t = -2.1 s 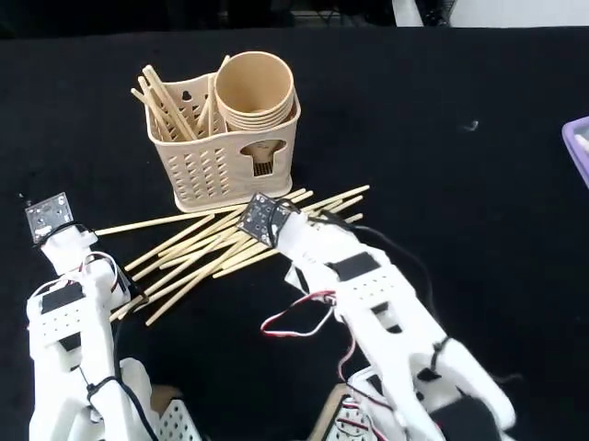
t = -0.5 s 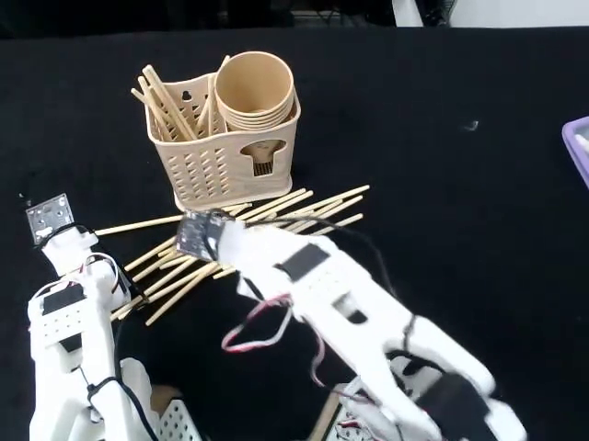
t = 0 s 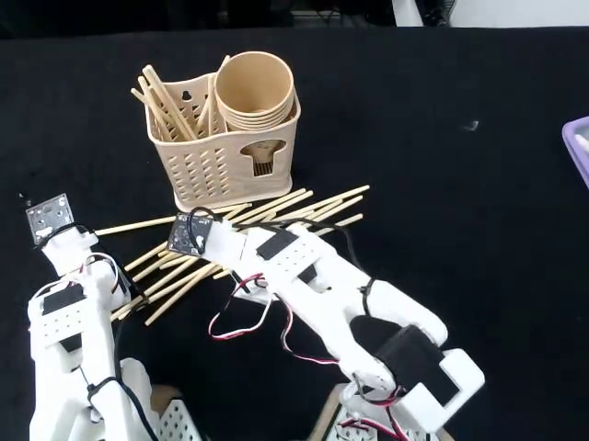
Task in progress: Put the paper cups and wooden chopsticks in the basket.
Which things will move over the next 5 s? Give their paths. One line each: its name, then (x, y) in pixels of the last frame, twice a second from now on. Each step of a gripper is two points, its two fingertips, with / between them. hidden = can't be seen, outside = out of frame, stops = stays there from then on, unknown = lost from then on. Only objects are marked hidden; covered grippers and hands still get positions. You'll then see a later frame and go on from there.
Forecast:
wooden chopstick: (288, 246) (289, 262) (293, 296) (293, 303) (293, 311) (232, 213) (187, 133) (166, 79) (171, 88) (179, 108) (179, 108)
wooden chopstick: (279, 240) (275, 283) (278, 288) (287, 298) (296, 308) (234, 211) (189, 133) (168, 81) (168, 99) (174, 125) (174, 125)
right gripper: (250, 283)/(267, 250) (258, 284)/(263, 272) (267, 298)/(273, 282) (271, 303)/(276, 291) (274, 309)/(279, 300) (217, 213)/(229, 202) (173, 133)/(190, 120) (149, 75)/(169, 59) (181, 114)/(209, 94) (218, 202)/(251, 185) (222, 237)/(253, 220)

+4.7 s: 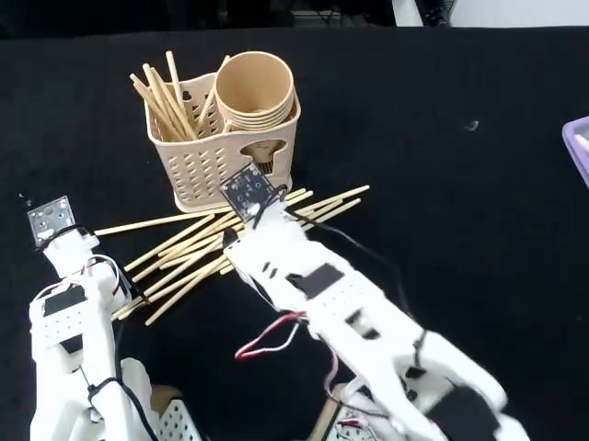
wooden chopstick: (190, 277) (190, 277) (194, 283) (202, 298) (202, 298) (202, 298) (202, 298) (202, 298) (205, 300) (211, 305) (217, 310)
wooden chopstick: (212, 268) (212, 268) (216, 278) (227, 301) (227, 301) (227, 301) (227, 301) (227, 301) (230, 304) (235, 309) (241, 315)
wooden chopstick: (291, 236) (291, 236) (295, 244) (306, 263) (306, 263) (306, 263) (306, 263) (306, 263) (305, 270) (302, 289) (300, 308)
wooden chopstick: (199, 239) (199, 239) (201, 242) (202, 243) (202, 243) (202, 243) (204, 256) (196, 258) (191, 260) stops
wooden chopstick: (232, 222) (232, 222) (232, 222) (232, 222) (232, 222) (232, 222) (245, 235) stops
wooden chopstick: (237, 230) (237, 230) (240, 232) (241, 230) (241, 230) (241, 230) (251, 243) stops
wooden chopstick: (241, 237) (241, 237) (246, 243) (257, 254) stops
wooden chopstick: (297, 215) (297, 215) (301, 219) (310, 229) stops
wooden chopstick: (179, 271) (179, 269) (180, 277) (184, 295) stops
right gripper: (225, 233)/(258, 219) (220, 239)/(250, 221) (230, 257)/(254, 237) (245, 280)/(262, 259) (175, 226)/(201, 211) (187, 235)/(210, 221) (211, 273)/(229, 256) (236, 297)/(250, 274) (262, 315)/(271, 286) (267, 319)/(275, 294) (272, 322)/(279, 301)

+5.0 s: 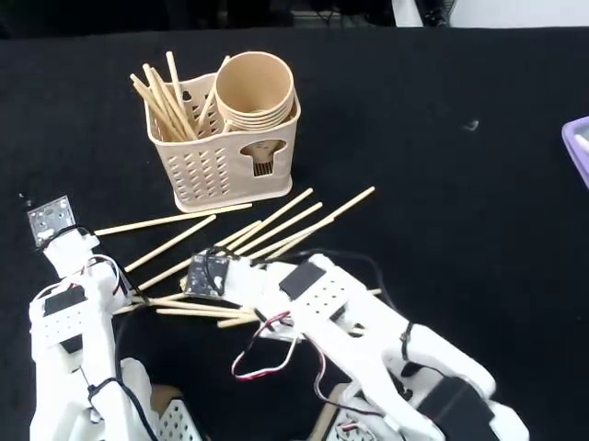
wooden chopstick: (217, 310) (216, 295) (215, 280) (228, 251) (230, 244) (215, 250) (215, 258) (242, 272) (262, 262) stops
wooden chopstick: (241, 315) (238, 305) (234, 294) (243, 271) (255, 279) (272, 280) (284, 281) (303, 286) (316, 284) (311, 280) (311, 281)
wooden chopstick: (300, 308) (298, 303) (295, 298) (317, 293) (322, 297) (322, 299) (328, 302) (339, 310) stops
right gripper: (272, 322)/(279, 301) (269, 313)/(275, 295) (265, 304)/(271, 289) (274, 286)/(281, 272) (281, 291)/(289, 274) (274, 282)/(281, 270) (277, 286)/(285, 273) (308, 301)/(317, 284) (325, 297)/(334, 279) (320, 298)/(330, 279) (308, 291)/(316, 276)

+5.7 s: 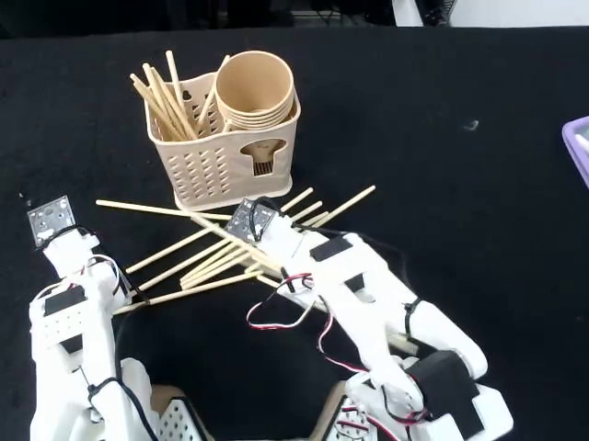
wooden chopstick: (264, 259) (231, 237) (198, 215) (162, 131) (152, 63) (161, 65) (164, 103) (169, 125) (175, 146) stops
right gripper: (291, 282)/(297, 273) (266, 264)/(273, 255) (241, 245)/(248, 237) (174, 139)/(187, 130) (133, 46)/(149, 37) (149, 51)/(167, 41) (174, 110)/(208, 92) (229, 216)/(253, 196) (283, 323)/(299, 300) (312, 326)/(327, 299) (309, 324)/(324, 296)

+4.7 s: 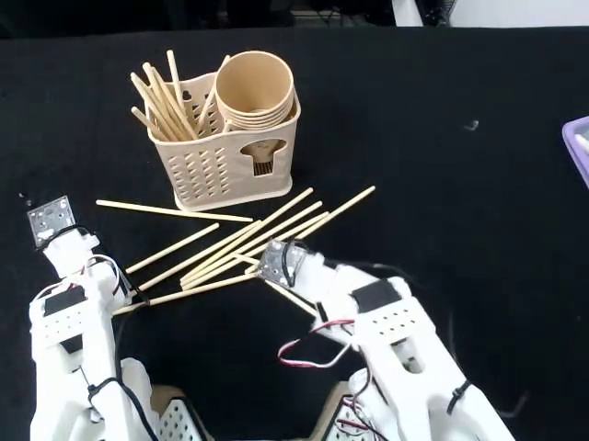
wooden chopstick: (311, 281) (311, 281) (311, 281) (306, 290) (294, 283) (306, 308) (318, 300) (301, 288) (260, 188) (202, 93) (186, 78)
wooden chopstick: (333, 322) (333, 322) (333, 322) (338, 324) (341, 326) (341, 326) (336, 320) (321, 297) (264, 193) (203, 100) (187, 83)
right gripper: (322, 326)/(336, 299) (300, 323)/(316, 295) (305, 315)/(319, 288) (304, 307)/(314, 290) (298, 290)/(305, 281) (311, 317)/(321, 302) (309, 315)/(320, 296) (300, 295)/(308, 285) (260, 203)/(272, 192) (192, 111)/(210, 98) (170, 75)/(189, 61)

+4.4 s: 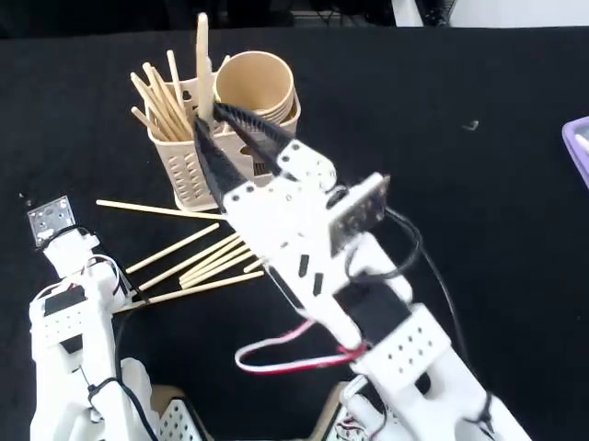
wooden chopstick: (205, 96) (189, 81) (173, 66) (166, 67) (171, 93) (177, 119) stops
wooden chopstick: (206, 103) (191, 87) (175, 70) (167, 71) (170, 98) (173, 124) stops
wooden chopstick: (174, 211) (174, 211) (174, 211) (174, 211) (174, 211) (174, 211) (174, 211) (174, 211) (174, 212) (172, 241) (156, 271)
wooden chopstick: (149, 261) (149, 261) (149, 261) (149, 261) (149, 261) (149, 261) (149, 261) (149, 261) (149, 261) (148, 274) (143, 286)
wooden chopstick: (187, 263) (187, 263) (187, 263) (187, 263) (187, 263) (187, 263) (187, 263) (187, 263) (187, 263) (187, 277) (186, 308)
wooden chopstick: (247, 235) (247, 235) (247, 235) (247, 235) (247, 235) (247, 235) (247, 235) (247, 235) (247, 235) (249, 264) (251, 301)
wooden chopstick: (252, 243) (252, 243) (252, 243) (252, 243) (252, 243) (252, 243) (252, 243) (252, 243) (252, 243) (256, 265) (259, 279)
wooden chopstick: (256, 251) (256, 251) (256, 251) (256, 251) (256, 251) (256, 251) (256, 251) (256, 251) (256, 251) (260, 270) (263, 282)
wooden chopstick: (310, 231) (310, 231) (310, 231) (310, 231) (310, 231) (310, 231) (310, 231) (310, 231) (310, 231) (322, 249) (329, 262)
wooden chopstick: (181, 294) (181, 294) (181, 294) (181, 294) (181, 294) (181, 294) (181, 294) (181, 294) (181, 294) (186, 308) (184, 318)
left gripper: (94, 288)/(105, 284) (94, 288)/(105, 284) (94, 288)/(105, 284) (94, 288)/(105, 284) (94, 288)/(105, 284) (94, 288)/(105, 284) (87, 276)/(98, 272) (77, 252)/(88, 249) (86, 211)/(98, 208) (100, 222)/(111, 219) (85, 237)/(96, 234)
right gripper: (196, 118)/(214, 105) (174, 82)/(193, 69) (153, 46)/(172, 33) (149, 43)/(171, 29) (173, 92)/(202, 74) (197, 141)/(232, 119) (264, 190)/(300, 176) (318, 230)/(354, 220) stops

